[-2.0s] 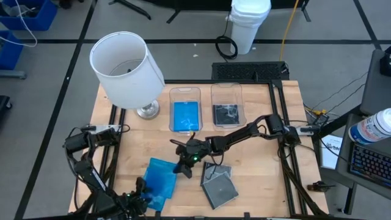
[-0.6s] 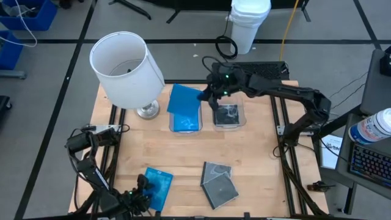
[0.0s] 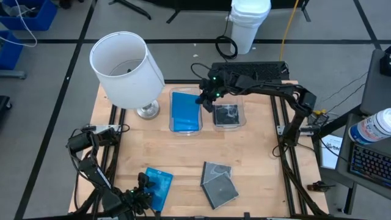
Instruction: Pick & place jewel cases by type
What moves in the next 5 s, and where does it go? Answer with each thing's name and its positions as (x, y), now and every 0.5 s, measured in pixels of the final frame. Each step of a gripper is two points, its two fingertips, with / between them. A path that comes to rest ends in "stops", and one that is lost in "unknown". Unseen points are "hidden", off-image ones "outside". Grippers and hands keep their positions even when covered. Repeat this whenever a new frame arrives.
blue plastic disc case: (186, 106) (186, 111) (185, 112) (185, 112) (184, 115) stops
robot's left gripper: (156, 183)/(154, 193) (155, 183)/(154, 193) (155, 183)/(154, 193) (156, 184)/(154, 193) (156, 183)/(154, 193) (161, 181)/(160, 190) (180, 188)/(178, 197) (197, 193)/(192, 201) (200, 189)/(194, 197) (204, 187)/(198, 194) (204, 188)/(198, 194)
robot's right gripper: (195, 101)/(195, 100) (194, 106)/(194, 105) (193, 105)/(194, 102) (190, 102)/(191, 95) (184, 99)/(186, 92) (202, 134)/(202, 132) (227, 174)/(227, 174) (239, 194)/(239, 194) (241, 200)/(243, 195) (240, 196)/(243, 191) (238, 196)/(242, 192)

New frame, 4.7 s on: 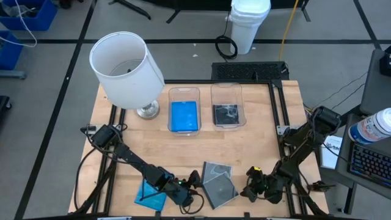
black CD jewel case: (220, 191) (220, 191) (220, 191) (220, 191) (221, 191) (222, 191) (222, 194) (220, 194) (219, 196) (223, 159) (229, 114)
robot's left gripper: (204, 187)/(198, 193) (204, 188)/(199, 194) (205, 188)/(199, 194) (207, 188)/(201, 193) (210, 183)/(204, 189) (212, 181)/(207, 188) (212, 182)/(207, 188) (211, 182)/(206, 188) (196, 178)/(194, 184) (184, 167)/(183, 175) (182, 160)/(181, 168)
robot's right gripper: (240, 196)/(244, 192) (236, 196)/(240, 192) (234, 194)/(238, 190) (234, 193)/(237, 189) (233, 192)/(236, 188) (231, 196)/(234, 192) (226, 195)/(227, 191) (225, 194)/(225, 194) (223, 198)/(223, 197) (226, 168)/(226, 168) (235, 111)/(235, 111)

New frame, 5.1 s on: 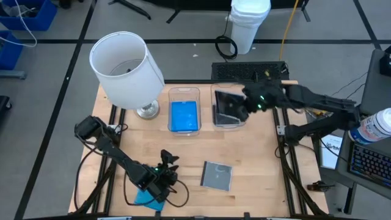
black CD jewel case: (230, 105) (228, 104) (226, 105) (225, 107) (225, 109) (224, 112) stops
robot's left gripper: (181, 158)/(180, 166) (176, 154)/(175, 162) (176, 154)/(175, 163) (176, 155)/(175, 163) (176, 155)/(175, 164) (176, 156)/(175, 164) (177, 157)/(176, 166) (169, 170)/(167, 182) (166, 177)/(165, 189) (167, 177)/(165, 189) (170, 177)/(168, 188)
robot's right gripper: (235, 107)/(235, 107) (230, 101)/(231, 101) (228, 103)/(228, 103) (227, 105)/(228, 105) (228, 106)/(231, 104) (229, 106)/(235, 103) (236, 108)/(240, 105) (222, 146)/(222, 146) (194, 181)/(194, 181) (186, 181)/(186, 180) (187, 185)/(187, 184)

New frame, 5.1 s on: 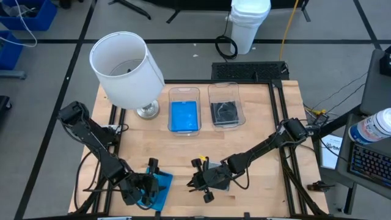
blue plastic disc case: (154, 189) (154, 189) (154, 189) (154, 189) (154, 189) (157, 186) (160, 183) (162, 181) stops
robot's left gripper: (170, 177)/(168, 188) (171, 178)/(169, 190) (167, 177)/(166, 189) (160, 188)/(157, 199) (142, 198)/(138, 210) (144, 202)/(139, 212) (144, 192)/(140, 203) (151, 187)/(147, 196) stops
robot's right gripper: (186, 185)/(186, 185) (185, 181)/(185, 181) (187, 170)/(187, 170) (187, 169)/(187, 169) (186, 178)/(186, 178) (174, 183)/(174, 183) (178, 166)/(178, 166) (182, 160)/(182, 160) (179, 160)/(179, 159) (176, 166)/(176, 163) (176, 163)/(177, 157)

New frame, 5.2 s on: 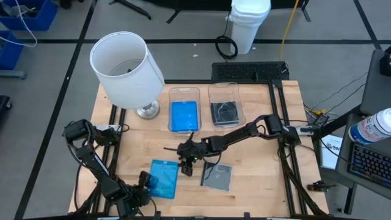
blue plastic disc case: (163, 179) (163, 178) (165, 180) (165, 180) (166, 178) (173, 153) (182, 118) (185, 108) (185, 111) stops
robot's right gripper: (177, 164)/(178, 158) (177, 166)/(178, 161) (176, 173)/(177, 168) (175, 173)/(175, 170) (172, 168)/(172, 167) (184, 161)/(184, 160) (198, 108)/(198, 106) (192, 99)/(193, 98) (193, 99)/(193, 99) (191, 106)/(191, 105) (190, 106)/(190, 105)

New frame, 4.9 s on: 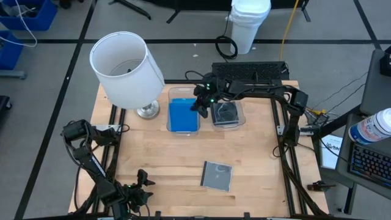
robot's left gripper: (156, 184)/(153, 194) (156, 184)/(154, 194) (158, 181)/(157, 191) (159, 179)/(159, 189) (167, 172)/(167, 182) (183, 167)/(182, 177) (202, 171)/(199, 181) (205, 177)/(202, 187) (207, 183)/(203, 192) (206, 177)/(201, 188) (206, 176)/(200, 188)
robot's right gripper: (190, 107)/(190, 107) (190, 103)/(191, 99) (185, 98)/(188, 89) (208, 130)/(208, 130) (227, 171)/(227, 171) (223, 152)/(223, 152) (226, 164)/(226, 164) (229, 160)/(229, 160) (231, 161)/(231, 160) (233, 160)/(234, 154) (233, 159)/(234, 154)

